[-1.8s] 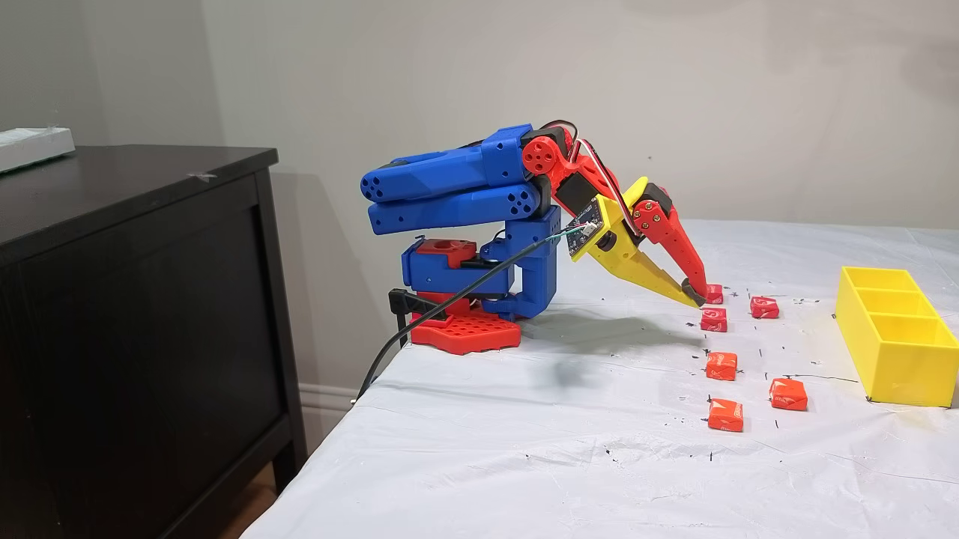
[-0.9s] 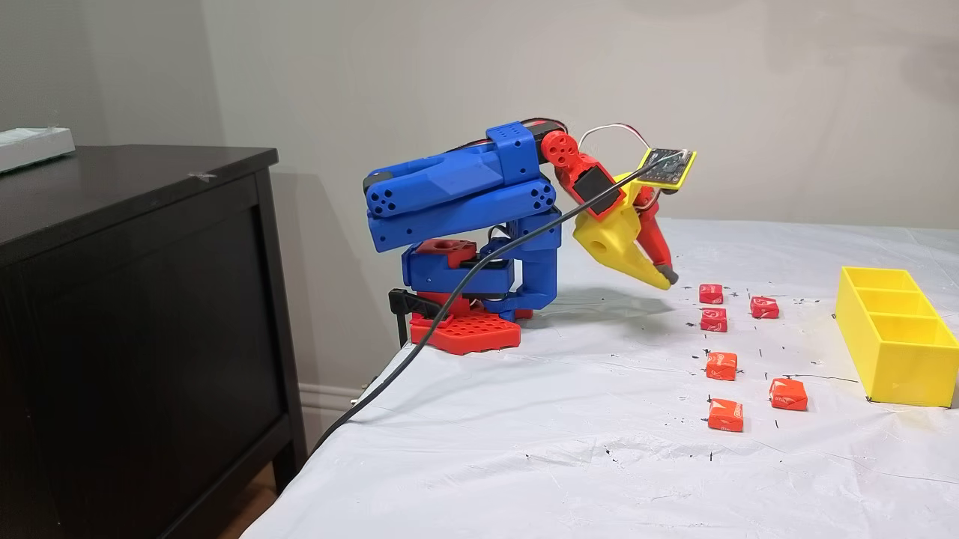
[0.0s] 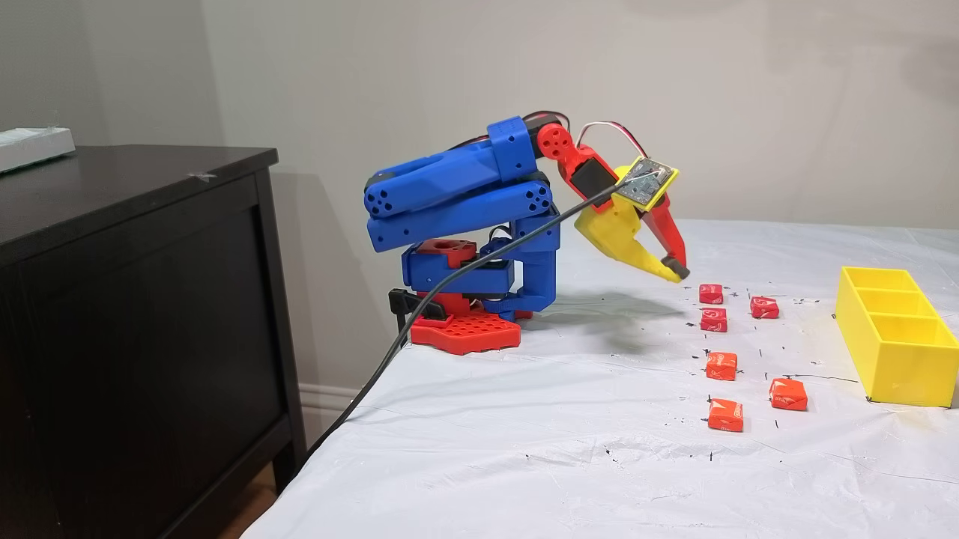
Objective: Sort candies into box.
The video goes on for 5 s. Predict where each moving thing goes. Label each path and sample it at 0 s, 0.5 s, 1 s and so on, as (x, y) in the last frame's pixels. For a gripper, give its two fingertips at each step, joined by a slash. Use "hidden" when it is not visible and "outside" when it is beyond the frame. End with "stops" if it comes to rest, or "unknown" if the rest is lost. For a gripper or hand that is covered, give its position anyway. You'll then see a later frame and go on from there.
yellow and red gripper: (679, 281)/(686, 275) (683, 235)/(691, 229) (677, 198)/(686, 193) (682, 220)/(694, 217) (685, 238)/(717, 230) (688, 256)/(741, 242) (686, 275)/(749, 260) (682, 290)/(745, 276) (682, 298)/(738, 286) (682, 302)/(728, 293) (686, 301)/(713, 291)

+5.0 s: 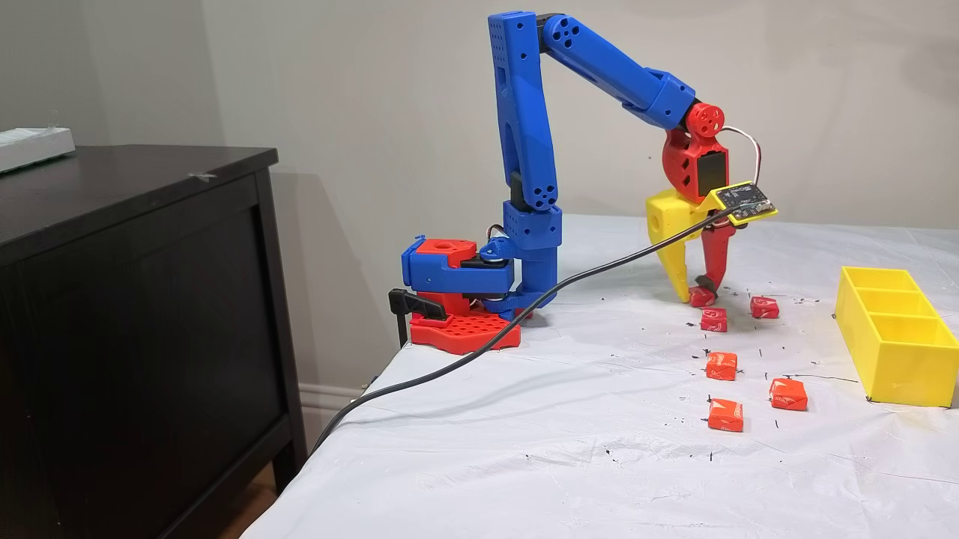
red wrapped candy: (703, 296) (732, 267) (788, 260) (845, 253) (875, 249) hidden hidden hidden hidden hidden hidden
yellow and red gripper: (686, 301)/(712, 290) (717, 276)/(743, 264) (774, 269)/(801, 256) (831, 262)/(859, 247) (861, 261)/(893, 244) (859, 269)/(900, 247) (854, 274)/(899, 251) (836, 264)/(864, 251) (808, 258)/(826, 255) (777, 271)/(810, 268) (746, 284)/(795, 281)

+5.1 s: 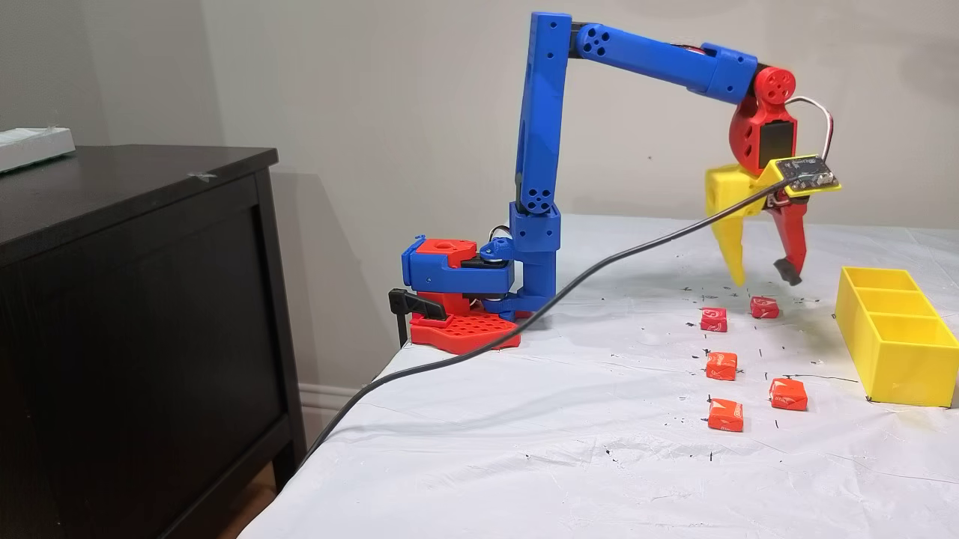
red wrapped candy: (764, 307) (764, 307) (764, 308) (765, 308) (792, 267) (839, 227) (874, 264) (881, 284) hidden hidden hidden
yellow and red gripper: (742, 286)/(793, 283) (743, 296)/(787, 292) (745, 305)/(782, 300) (747, 313)/(778, 307) (775, 272)/(805, 265) (822, 236)/(854, 222) (857, 271)/(890, 262) (865, 295)/(899, 283) (870, 299)/(919, 287) (860, 299)/(938, 283) (846, 279)/(876, 275)

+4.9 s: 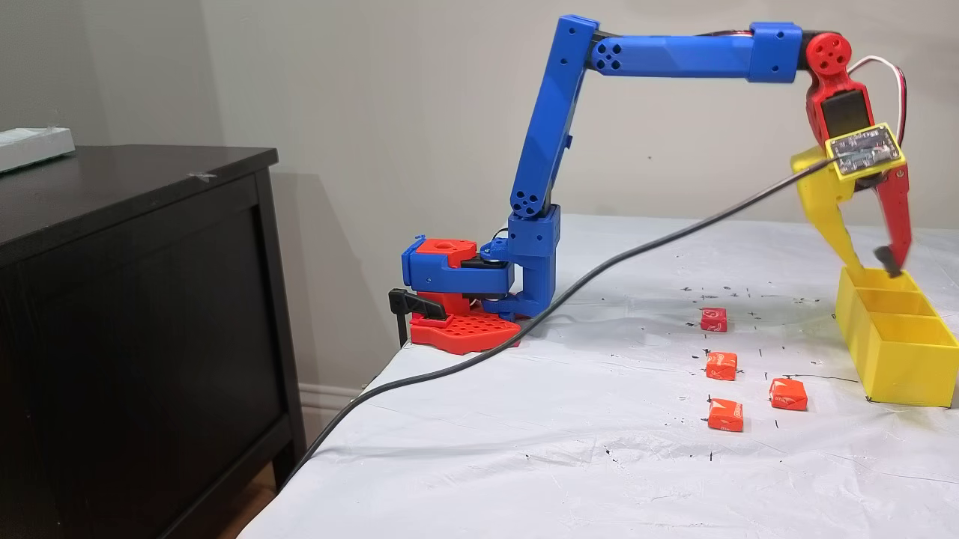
red wrapped candy: (713, 319) (713, 319) (713, 319) (713, 319) (713, 319) (716, 319) (723, 316) (749, 291) (823, 262) (888, 271) (903, 290)
yellow and red gripper: (862, 279)/(895, 274) (785, 283)/(804, 281) (721, 296)/(750, 295) (693, 311)/(756, 308) (693, 317)/(764, 313) (699, 326)/(760, 325) (706, 325)/(747, 322) (732, 303)/(762, 294) (808, 277)/(840, 263) (872, 284)/(909, 273) (885, 302)/(925, 291)

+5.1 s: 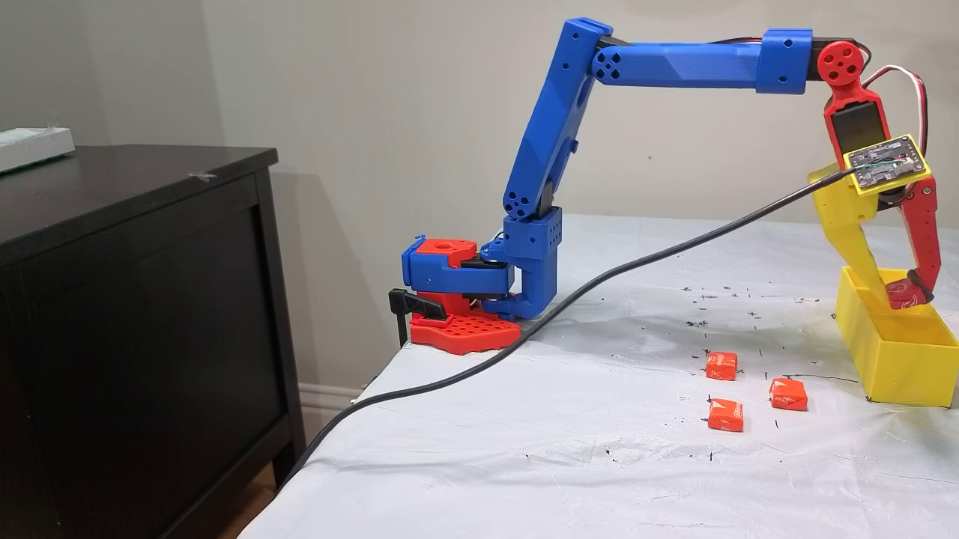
orange wrapped candy: (721, 365) (721, 365) (721, 365) (721, 365) (721, 365) (721, 365) (721, 365) (722, 365) (724, 365) (725, 365) (788, 300)
yellow and red gripper: (886, 305)/(926, 295) (875, 313)/(949, 305) (875, 310)/(940, 303) (852, 276)/(874, 273) (757, 302)/(769, 300) (689, 331)/(748, 332) (691, 338)/(767, 340) (696, 351)/(759, 351) (702, 363)/(750, 363) (707, 376)/(742, 374) (772, 314)/(807, 302)

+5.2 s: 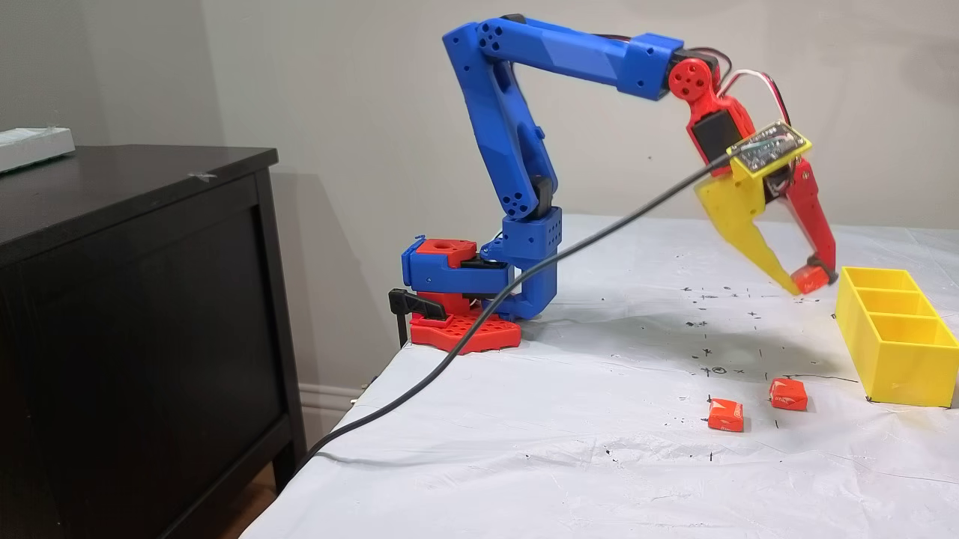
orange wrapped candy: (809, 279) (849, 228) (863, 246) (877, 257) (877, 262) hidden hidden hidden hidden hidden hidden
yellow and red gripper: (794, 293)/(829, 279) (836, 243)/(867, 227) (850, 260)/(881, 245) (865, 271)/(895, 256) (861, 274)/(898, 261) (865, 274)/(911, 257) (880, 266)/(896, 260) (853, 253)/(865, 249) (791, 302)/(803, 301) (775, 344)/(820, 344) (764, 380)/(839, 380)

